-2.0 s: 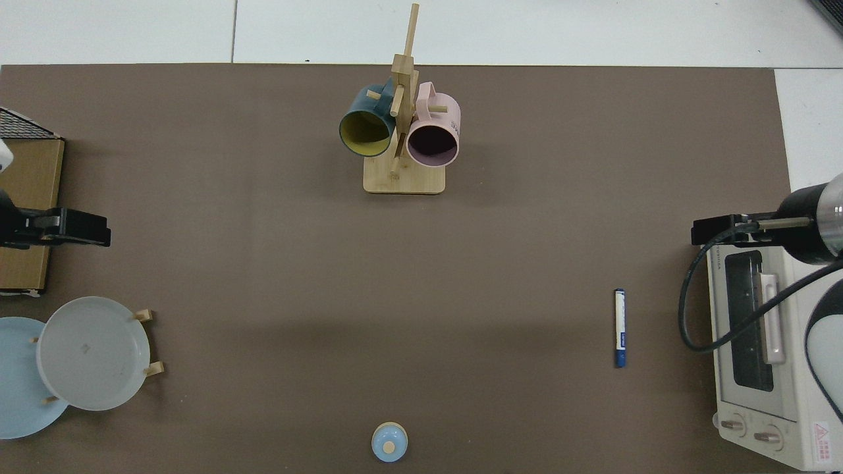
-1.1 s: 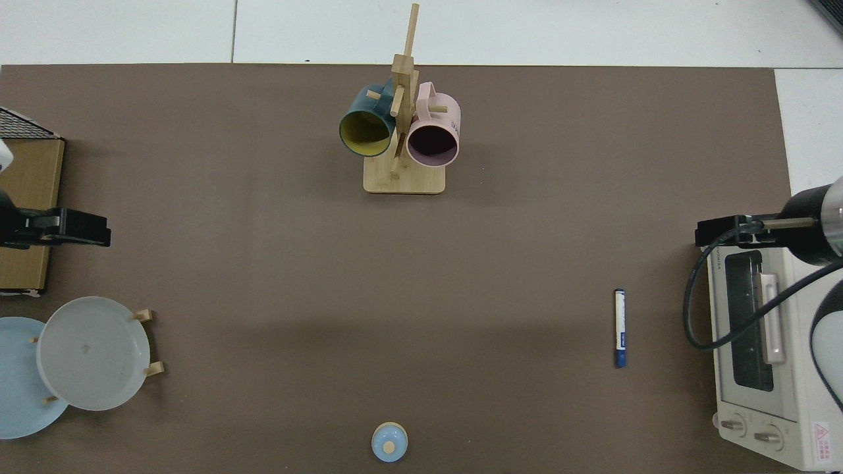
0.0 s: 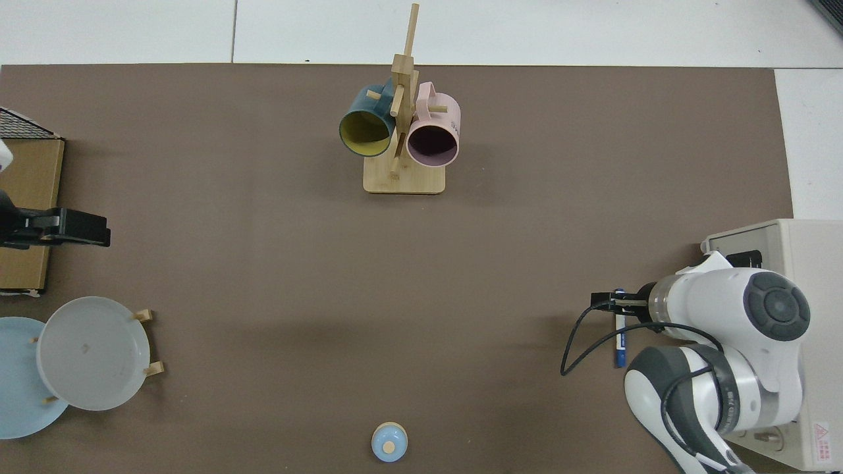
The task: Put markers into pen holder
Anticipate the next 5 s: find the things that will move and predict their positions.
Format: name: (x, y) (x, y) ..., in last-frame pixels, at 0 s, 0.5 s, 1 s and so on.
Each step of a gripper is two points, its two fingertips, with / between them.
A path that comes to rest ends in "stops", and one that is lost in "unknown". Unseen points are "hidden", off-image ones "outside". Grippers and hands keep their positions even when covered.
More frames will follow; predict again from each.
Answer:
white marker with blue cap: (620, 328) (620, 328) (620, 328) (615, 327) (614, 309) (594, 279) (554, 286) (511, 303) (497, 311) (487, 316) (437, 340)
robot's left gripper: (93, 237)/(17, 240) (93, 237)/(17, 240) (93, 237)/(17, 240) (93, 237)/(17, 240) (93, 237)/(17, 240) (93, 237)/(17, 240) (93, 247)/(17, 249) (156, 265)/(81, 258) (238, 286)/(180, 245) (304, 300)/(276, 237) (360, 351)/(354, 277)
robot's right gripper: (640, 311)/(592, 305) (636, 313)/(590, 306) (626, 314)/(592, 309) (614, 310)/(606, 308) (620, 297)/(612, 292) (605, 269)/(599, 261) (583, 277)/(578, 265) (534, 303)/(531, 291) (523, 311)/(519, 299) (515, 316)/(512, 304) (466, 342)/(464, 329)

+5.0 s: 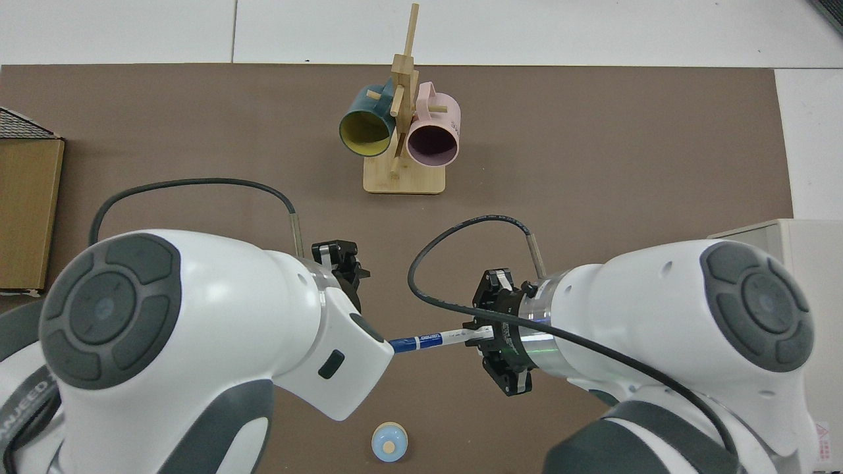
white marker with blue cap: (437, 340) (438, 340) (431, 346) (431, 346) (431, 347) (405, 340) (286, 307) (96, 280) hidden hidden hidden
robot's left gripper: (360, 348)/(353, 274) (362, 397)/(355, 321) (399, 374)/(390, 305) (418, 384)/(410, 320) (408, 355)/(406, 342) (394, 355)/(392, 342) (268, 315)/(264, 304) (56, 285)/(53, 274) outside outside outside
robot's right gripper: (467, 342)/(465, 329) (465, 343)/(463, 330) (456, 350)/(454, 337) (456, 350)/(454, 337) (454, 352)/(452, 340) (461, 362)/(452, 330) (583, 348)/(530, 299) (693, 291)/(623, 288) (739, 262)/(668, 260) (775, 233)/(704, 226) (777, 233)/(707, 225)

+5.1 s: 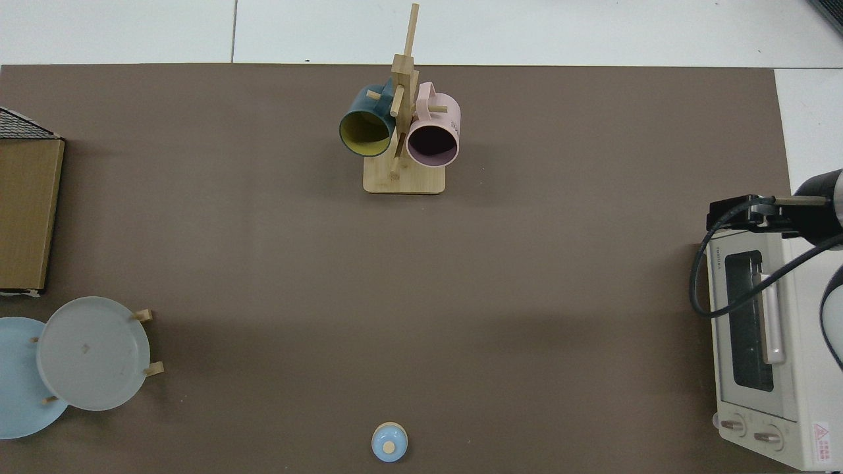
robot's left gripper: outside outside outside outside outside outside (5, 225)/outside (141, 216)/(95, 169) (158, 224)/(100, 196) (136, 235)/(72, 221) (102, 232)/(31, 222)

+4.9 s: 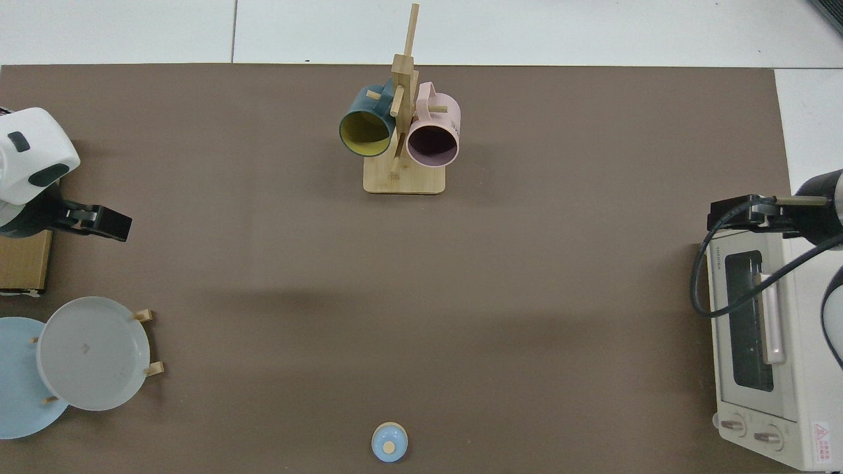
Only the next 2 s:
robot's left gripper: (110, 233)/(41, 222) (89, 232)/(15, 224) (81, 234)/(8, 228) (79, 242)/(3, 236) (94, 245)/(20, 238)

